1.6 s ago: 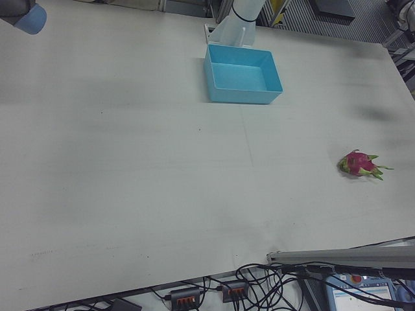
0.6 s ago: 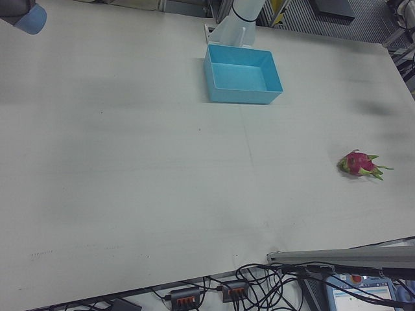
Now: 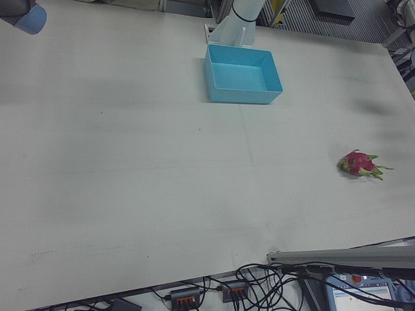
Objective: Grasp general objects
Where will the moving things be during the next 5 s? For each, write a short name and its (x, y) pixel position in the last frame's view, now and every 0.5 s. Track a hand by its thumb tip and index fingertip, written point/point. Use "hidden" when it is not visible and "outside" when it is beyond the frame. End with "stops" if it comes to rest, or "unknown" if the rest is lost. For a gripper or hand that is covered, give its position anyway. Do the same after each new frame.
white five-fingered robot hand: outside outside outside outside outside (390, 131)/(395, 157) (379, 132)/(384, 162) (365, 134)/(370, 168) (351, 136)/(356, 175) (354, 140)/(351, 175) (354, 142)/(350, 176)

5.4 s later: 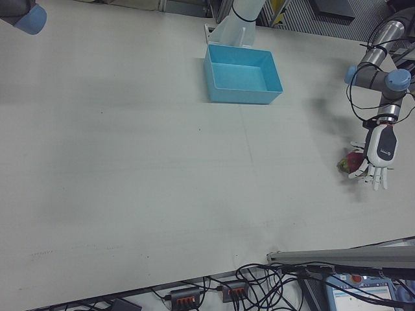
pink dragon fruit: (361, 165) (361, 164) (361, 163) (361, 162) (362, 161) (362, 161) (361, 161) (356, 156) (342, 143) (328, 125) (310, 94)
white five-fingered robot hand: (351, 144)/(350, 177) (354, 147)/(350, 174) (356, 150)/(350, 171) (357, 149)/(351, 170) (358, 148)/(351, 169) (358, 148)/(352, 168) (357, 147)/(351, 167) (353, 143)/(346, 161) (343, 130)/(333, 145) (333, 113)/(319, 123) (317, 84)/(300, 89)

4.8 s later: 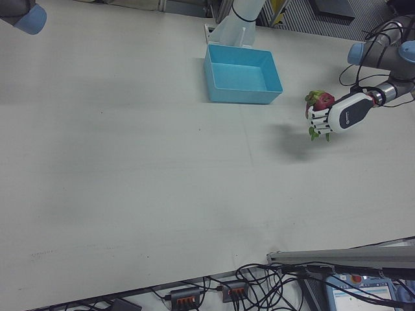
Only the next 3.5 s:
pink dragon fruit: (321, 111) (297, 74) (274, 37) (263, 21) (265, 26) (268, 33) (257, 55) (249, 71)
white five-fingered robot hand: (327, 100)/(311, 107) (305, 64)/(286, 66) (282, 27)/(262, 26) (272, 12)/(252, 7) (273, 16)/(254, 12) (276, 22)/(257, 19) (275, 25)/(250, 22) (274, 27)/(244, 25)

